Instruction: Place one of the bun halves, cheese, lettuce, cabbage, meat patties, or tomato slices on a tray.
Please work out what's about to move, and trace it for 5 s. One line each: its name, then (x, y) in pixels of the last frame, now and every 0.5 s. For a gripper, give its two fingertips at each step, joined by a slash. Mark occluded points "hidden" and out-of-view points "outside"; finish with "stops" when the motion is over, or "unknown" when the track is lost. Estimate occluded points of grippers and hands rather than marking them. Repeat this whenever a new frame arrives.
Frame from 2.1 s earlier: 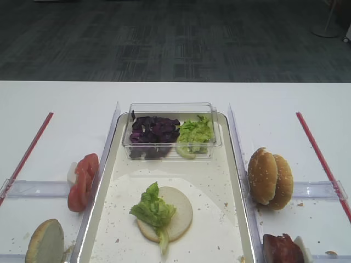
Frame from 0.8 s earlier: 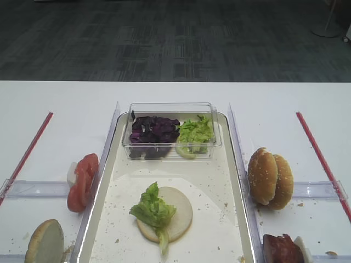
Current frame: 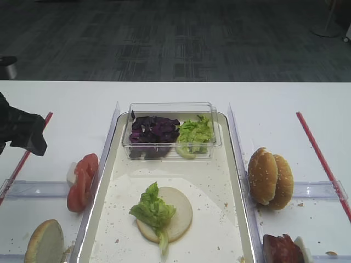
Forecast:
robot's left gripper: (7, 151)/(37, 150) (14, 155)/(42, 154) (18, 168)/(47, 167) (63, 159)/(93, 159) (73, 168)/(105, 170) (82, 175)/(108, 177) (87, 170)/(112, 172) (86, 174)/(108, 176) (85, 177)/(102, 179) (86, 168)/(102, 171) (85, 171)/(101, 173)

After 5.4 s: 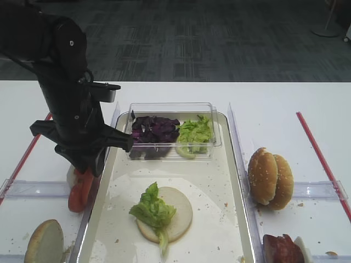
red tomato slice: (88, 178) (87, 177) (87, 176) (87, 171) (86, 167) (89, 166) (113, 168) (137, 166) (155, 170) (164, 186) (168, 199)
robot's left gripper: (88, 171)/(99, 173) (87, 170)/(92, 171) (88, 170)/(90, 170) (87, 167)/(89, 167) (84, 155)/(86, 156) (84, 157)/(85, 157) (94, 155)/(95, 155) (134, 154)/(136, 154) (152, 149)/(153, 149) (161, 178)/(163, 178) (166, 184)/(167, 184)

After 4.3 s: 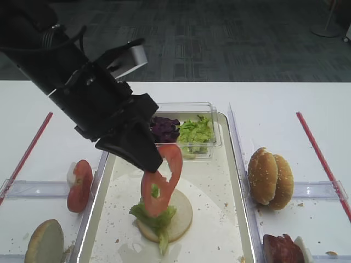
red tomato slice: (162, 180) (166, 193) (171, 207) (165, 204) (163, 196) (165, 198) (166, 200) (165, 203) (165, 207) (163, 208) (161, 209)
robot's left gripper: (156, 166)/(158, 166) (162, 190)/(164, 189) (169, 193)/(170, 193) (162, 196)/(163, 196) (158, 184)/(159, 184) (161, 191)/(162, 190) (161, 190)/(162, 189) (161, 190)/(162, 189) (160, 197)/(161, 196) (159, 197)/(161, 195) (154, 200)/(170, 189)

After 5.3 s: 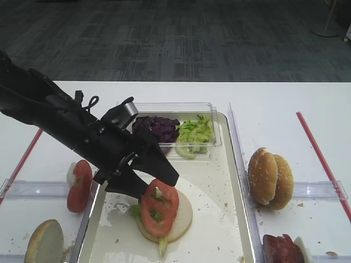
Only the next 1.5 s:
robot's left gripper: (156, 197)/(174, 184) (156, 197)/(174, 184) (154, 182)/(173, 172) (146, 172)/(167, 164)

